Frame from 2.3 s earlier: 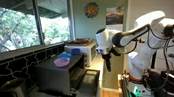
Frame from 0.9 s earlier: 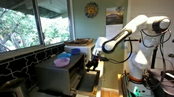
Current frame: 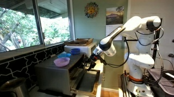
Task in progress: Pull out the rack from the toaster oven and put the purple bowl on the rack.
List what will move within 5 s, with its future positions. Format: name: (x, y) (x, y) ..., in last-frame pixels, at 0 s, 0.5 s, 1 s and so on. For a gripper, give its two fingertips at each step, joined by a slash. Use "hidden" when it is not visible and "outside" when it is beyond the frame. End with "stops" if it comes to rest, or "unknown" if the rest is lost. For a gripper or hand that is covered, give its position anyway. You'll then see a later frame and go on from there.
gripper: (88, 71)/(82, 67) (85, 66)/(80, 61) (84, 63)/(80, 57) (84, 63)/(80, 57) (84, 64)/(80, 58) (84, 69)/(81, 62) (81, 72)/(79, 64) (80, 72)/(77, 64) (79, 68)/(77, 62) (78, 68)/(77, 64) (77, 68)/(76, 65)

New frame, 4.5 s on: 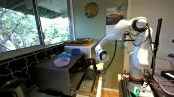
wire oven rack: (65, 72) (65, 72) (65, 72) (65, 72) (65, 72) (66, 72) (68, 73) (69, 73) (71, 73) (73, 73) (73, 74)
gripper: (78, 68)/(77, 64) (77, 68)/(76, 65) (77, 67)/(77, 67) (77, 67)/(77, 67) (77, 67)/(77, 67) (78, 67)/(78, 67) (79, 67)/(79, 67) (81, 67)/(81, 67) (82, 68)/(82, 67) (84, 68)/(83, 68) (84, 68)/(84, 68)

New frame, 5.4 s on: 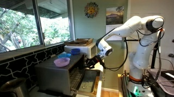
gripper: (84, 68)/(84, 68) (85, 68)/(84, 68) (86, 69)/(85, 68) (89, 69)/(85, 65) (90, 66)/(86, 61) (93, 70)/(88, 66) (93, 69)/(88, 65) (90, 62)/(85, 58) (86, 51)/(80, 47) (79, 51)/(73, 47) (74, 52)/(68, 53)

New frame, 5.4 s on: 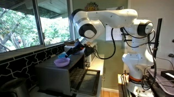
purple bowl: (62, 62) (62, 62) (63, 62) (64, 61) (66, 59) (70, 58) (70, 58) (67, 57) (69, 58) (74, 61) (79, 65)
gripper: (72, 54)/(66, 56) (71, 55)/(66, 58) (70, 57)/(68, 58) (69, 55)/(69, 55) (70, 53)/(70, 53) (75, 53)/(75, 53) (76, 54)/(75, 54) (73, 54)/(73, 54) (75, 55)/(75, 55) (75, 55)/(75, 55) (77, 57)/(76, 57)

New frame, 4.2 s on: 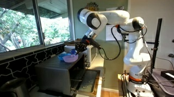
purple bowl: (70, 58) (76, 62) (81, 66) (84, 68) (84, 68) (83, 67) (83, 67) stops
gripper: (75, 55)/(75, 55) (75, 55)/(75, 55) (79, 61)/(79, 61) (85, 62)/(84, 63) (86, 64)/(86, 64) (86, 63)/(86, 63) (87, 63)/(87, 63) (89, 63)/(87, 63) (88, 60)/(82, 60) (89, 58)/(82, 58) (93, 57)/(90, 58)

